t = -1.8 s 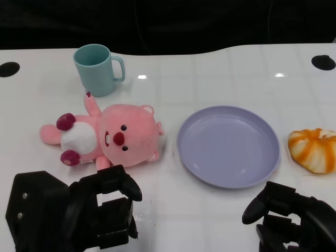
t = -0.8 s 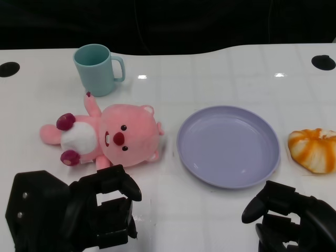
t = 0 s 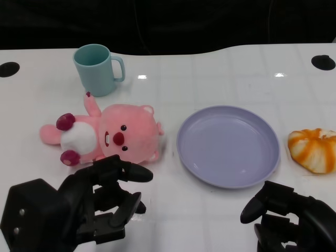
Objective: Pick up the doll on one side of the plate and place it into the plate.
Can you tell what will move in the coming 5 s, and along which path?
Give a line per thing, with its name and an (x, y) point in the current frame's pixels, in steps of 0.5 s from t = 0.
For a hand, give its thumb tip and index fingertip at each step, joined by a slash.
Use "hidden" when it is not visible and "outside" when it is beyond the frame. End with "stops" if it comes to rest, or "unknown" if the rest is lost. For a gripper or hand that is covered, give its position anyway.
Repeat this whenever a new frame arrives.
pink plush doll: (108, 135) (108, 135) (108, 135) (108, 135) (107, 134) (107, 132) (106, 130) (106, 130) (106, 137) (113, 133) (149, 130)
hand on the left: (139, 194)/(152, 176) (133, 178)/(135, 136) (119, 169)/(118, 120) (104, 160)/(100, 103) (98, 155)/(94, 100) (96, 153)/(94, 105) (94, 151)/(95, 111) (93, 150)/(96, 116) (94, 155)/(95, 122) (96, 149)/(103, 115) (128, 146)/(137, 111)
hand on the right: (256, 225)/(243, 221) (255, 226)/(240, 222) (256, 226)/(242, 222) (258, 227)/(244, 223) (258, 228)/(245, 224) (258, 230)/(244, 226) (258, 231)/(244, 227) (258, 232)/(244, 228) (258, 235)/(245, 230) stops

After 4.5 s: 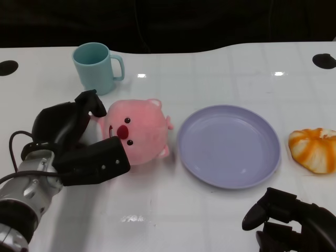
pink plush doll: (113, 133) (149, 130) (184, 127) (219, 124) (230, 130) (230, 130) (228, 128) stops
hand on the left: (96, 149)/(103, 115) (128, 146)/(137, 111) (161, 142)/(171, 107) (193, 139)/(205, 103) (205, 137)/(216, 106) (210, 138)/(215, 91) (203, 139)/(209, 82) (196, 144)/(201, 84) (195, 151)/(195, 95) (170, 163)/(185, 150) (154, 190)/(164, 183)
hand on the right: (258, 232)/(244, 228) (257, 234)/(243, 230) (256, 236)/(242, 232) (255, 238)/(241, 235) (254, 240)/(239, 236) (254, 240)/(238, 237) (255, 239)/(240, 235) (256, 237)/(242, 234) (257, 237)/(243, 233) stops

